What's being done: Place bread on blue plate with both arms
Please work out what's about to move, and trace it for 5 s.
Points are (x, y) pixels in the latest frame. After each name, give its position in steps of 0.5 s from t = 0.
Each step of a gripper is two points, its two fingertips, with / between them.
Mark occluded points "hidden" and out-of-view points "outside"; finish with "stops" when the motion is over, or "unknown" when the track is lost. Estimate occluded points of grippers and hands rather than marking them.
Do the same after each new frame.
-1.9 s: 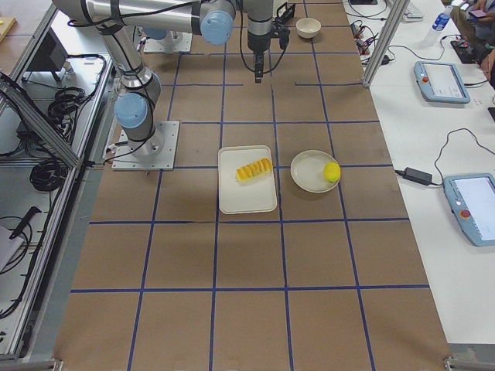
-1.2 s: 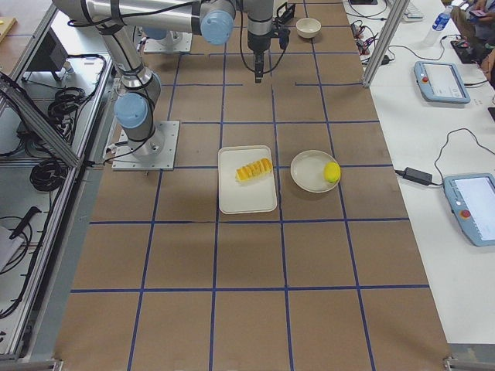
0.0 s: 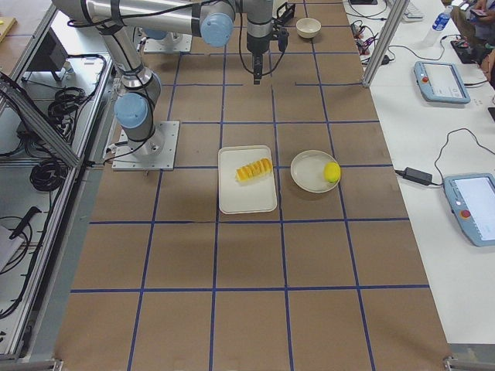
yellow ridged bread: (254, 169) (254, 169) (254, 169) (254, 169) (254, 169) (254, 169) (254, 169) (255, 169) (257, 168) (259, 167) (260, 142)
robot's right gripper: (256, 67)/(257, 84) (257, 67)/(257, 84) (257, 69)/(257, 85) (255, 87)/(260, 104) (245, 127)/(256, 144) (246, 150)/(258, 166) (248, 158)/(261, 173) (250, 163)/(262, 178) (251, 167)/(258, 177) (257, 172)/(258, 174) (271, 137)/(271, 139)

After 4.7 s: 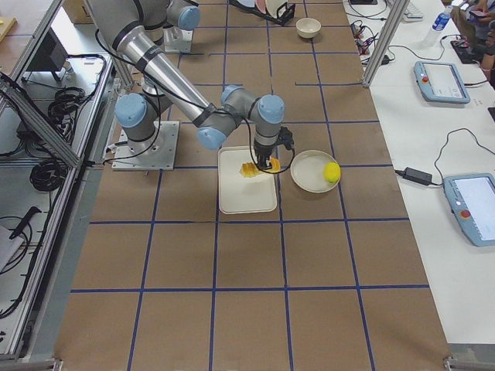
yellow ridged bread: (260, 167) (260, 131) (259, 94) (256, 87) (253, 85) (249, 84) (248, 84) (247, 83) (249, 84) (254, 86) (258, 87)
blue plate: (247, 2) hidden hidden hidden hidden hidden hidden (279, 24) (277, 34) (272, 51) (268, 68)
robot's left gripper: outside outside outside outside outside outside outside outside (277, 28)/(277, 29) (272, 46)/(272, 47) (270, 60)/(270, 60)
robot's right gripper: (260, 167)/(261, 169) (272, 121)/(273, 123) (263, 89)/(263, 91) (249, 86)/(250, 87) (249, 84)/(249, 86) (249, 84)/(249, 86) (248, 83)/(248, 84) (247, 82)/(247, 84) (248, 82)/(248, 84) (255, 85)/(256, 86) (259, 87)/(259, 89)

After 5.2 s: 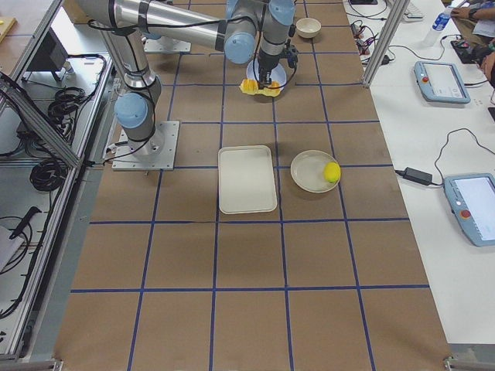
yellow ridged bread: (260, 88) (266, 89) (267, 82) (268, 75) (272, 72) (278, 76) (281, 77) stops
robot's left gripper: (270, 62)/(270, 63) (276, 53)/(276, 56) (276, 22)/(276, 31) outside/(266, 3) outside outside outside outside outside stops
robot's right gripper: (260, 87)/(260, 89) (266, 87)/(266, 89) (270, 83)/(270, 84) (271, 72)/(271, 74) (270, 70)/(270, 72) (281, 73)/(281, 79) (285, 73)/(287, 83) (274, 89)/(278, 101) (257, 101)/(258, 117) (264, 89)/(266, 106) (269, 78)/(272, 95)

